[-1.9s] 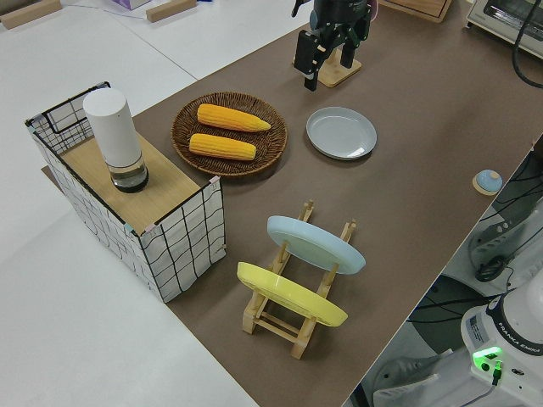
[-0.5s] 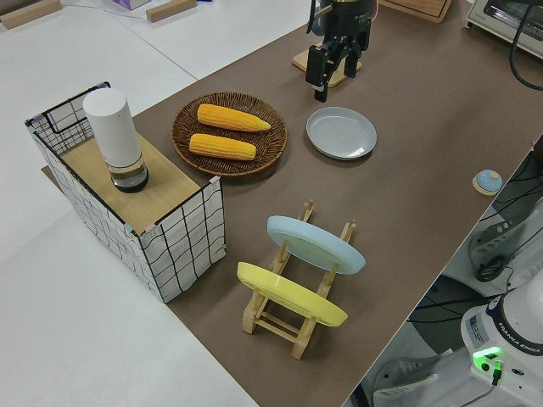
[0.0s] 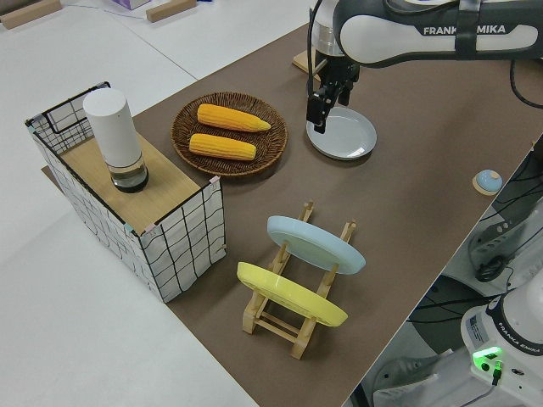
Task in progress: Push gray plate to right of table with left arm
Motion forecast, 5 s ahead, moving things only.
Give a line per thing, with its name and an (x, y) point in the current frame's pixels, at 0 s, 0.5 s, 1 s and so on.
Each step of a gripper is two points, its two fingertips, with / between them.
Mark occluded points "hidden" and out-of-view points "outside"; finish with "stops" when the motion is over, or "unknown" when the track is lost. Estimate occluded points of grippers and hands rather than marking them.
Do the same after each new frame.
gray plate: (341, 133) (341, 133) (341, 133) (341, 133) (342, 133) (342, 132) (344, 131) (350, 128) (357, 124) (372, 117) (385, 110)
robot's left gripper: (341, 106)/(319, 131) (346, 115)/(331, 140) (346, 124)/(334, 149) (342, 136)/(332, 161) (342, 143)/(332, 167) (339, 150)/(333, 167) (336, 156)/(335, 159) (336, 155)/(335, 156) (351, 147)/(350, 148) (367, 140)/(367, 141) (380, 135)/(380, 137)

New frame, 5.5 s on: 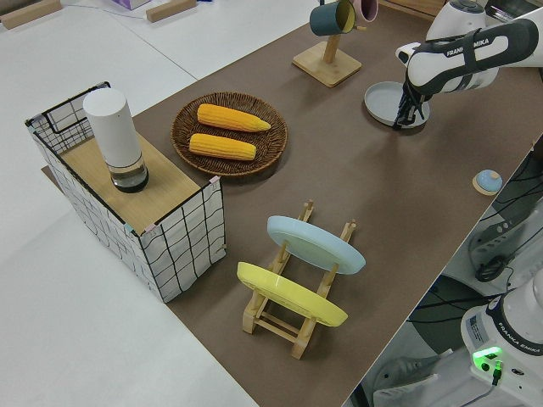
gray plate: (397, 104) (409, 94) (417, 88) (425, 84) stops
robot's left gripper: (395, 128)/(394, 129) (408, 116)/(408, 118) (421, 107)/(421, 109) (428, 103)/(428, 105) (428, 101)/(430, 113) (427, 88)/(430, 107) (420, 65)/(421, 83) (408, 41)/(401, 57) (374, 43)/(358, 60) (341, 64)/(315, 82) (332, 67)/(301, 84)

